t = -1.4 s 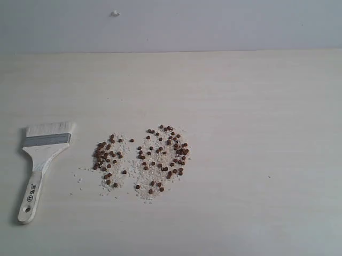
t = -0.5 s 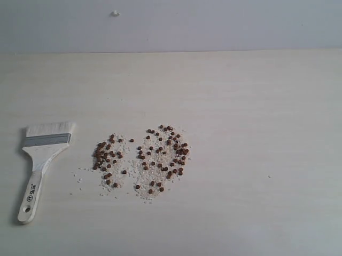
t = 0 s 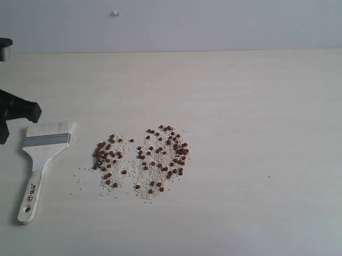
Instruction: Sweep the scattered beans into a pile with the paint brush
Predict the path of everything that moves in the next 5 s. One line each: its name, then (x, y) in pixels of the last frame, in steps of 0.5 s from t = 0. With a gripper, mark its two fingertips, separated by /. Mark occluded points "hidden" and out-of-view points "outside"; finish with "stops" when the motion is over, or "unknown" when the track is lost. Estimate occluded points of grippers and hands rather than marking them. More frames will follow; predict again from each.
robot's left gripper: (3, 138)/(4, 138) (23, 158)/(23, 158) (11, 165)/(43, 165) (15, 184)/(51, 183) (21, 185)/(56, 186) (20, 186)/(54, 185) (18, 189)/(52, 188) (18, 191)/(52, 190) (14, 195)/(53, 194) (21, 190)/(52, 190) (29, 188)/(46, 189)

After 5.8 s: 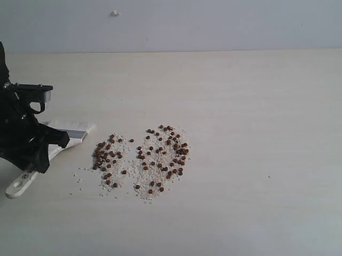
white paint brush: (52, 150) (54, 136) (56, 123) (58, 109) (58, 109) (58, 109) (60, 109) (62, 109) (64, 108) stops
robot's left gripper: (29, 168)/(46, 170) (33, 127)/(49, 129) (35, 122)/(52, 124) (38, 101)/(55, 103) (38, 101)/(55, 103) (39, 101)/(55, 103) (42, 101)/(58, 103) (44, 101)/(61, 102) (48, 99)/(65, 100) stops
robot's right gripper: outside outside outside (332, 4)/(333, 4) (152, 106)/(160, 88) (72, 138)/(81, 109) (63, 130)/(74, 104) (57, 123)/(69, 99) (57, 119)/(70, 95) (44, 118)/(58, 94) (53, 112)/(60, 102)

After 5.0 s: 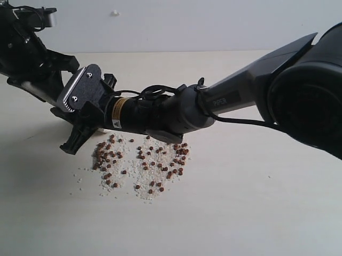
white paint brush: (65, 108) (98, 82) (132, 56) (165, 33) (178, 35) (179, 40) (179, 41) (177, 40) (163, 45) (156, 45) (190, 56)
robot's left gripper: (50, 98)/(66, 99) (48, 80)/(70, 81) outside outside outside outside outside outside outside outside outside
robot's right gripper: (53, 112)/(60, 102) (54, 108)/(59, 101) (100, 31)/(105, 24) (136, 9)/(142, 2) (151, 19)/(157, 12) (151, 20)/(157, 13) (152, 20)/(157, 13) (148, 17)/(154, 11) (151, 21)/(157, 14) (135, 13)/(142, 7) (207, 16)/(215, 11)

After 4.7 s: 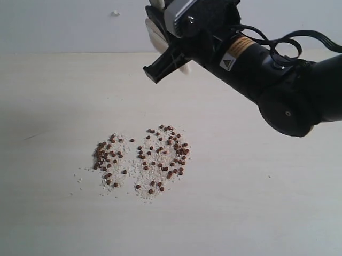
white paint brush: (168, 35) (204, 70) (203, 97) (191, 101) (198, 82) (196, 81) (180, 109) (166, 127) (150, 113) (95, 120) (63, 145)
brown beans and white grains: (143, 161) (143, 161) (143, 161) (142, 161) (139, 161) (137, 162) (135, 162) (133, 162) stops
robot's right gripper: (151, 12)/(159, 5) (215, 48)/(222, 43) (198, 96)/(205, 92) (165, 94)/(172, 93) (163, 79)/(170, 79) (206, 80)/(214, 77) (180, 117)/(187, 113) (156, 110)/(164, 110) (154, 80)/(162, 80) (94, 94)/(102, 95) (64, 119)/(71, 121)

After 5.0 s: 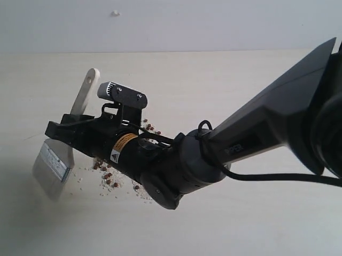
white paint brush: (63, 145) (86, 143) (123, 125) (114, 106) (117, 87) (125, 68) (132, 54) (130, 63) (130, 83) (130, 106) (130, 113)
brown beans and white grains: (130, 162) (131, 162) (137, 162) (139, 162) (139, 162) (139, 162) (139, 162) (139, 162) (139, 164) (139, 167) (138, 169)
robot's right gripper: (64, 119)/(71, 121) (86, 122)/(93, 123) (127, 103)/(135, 104) (113, 72)/(121, 74) (122, 91)/(130, 93) (141, 79)/(148, 81) (119, 16)/(127, 11) (121, 52)/(125, 45) (125, 88)/(126, 81) (117, 109)/(118, 103) (115, 114)/(116, 108)

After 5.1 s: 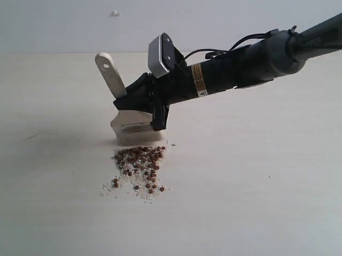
white paint brush: (130, 111) (173, 90) (159, 109) (171, 86) (178, 62) (173, 85) (156, 105) (141, 98) (169, 85) (180, 107) (166, 101)
robot's right gripper: (115, 103)/(117, 97) (158, 74)/(163, 69) (149, 100)/(155, 98) (164, 77)/(170, 74) outside (165, 73)/(170, 68) (142, 94)/(147, 88) (122, 98)/(127, 92) (162, 77)/(168, 72) (167, 95)/(174, 93) (157, 81)/(164, 80)

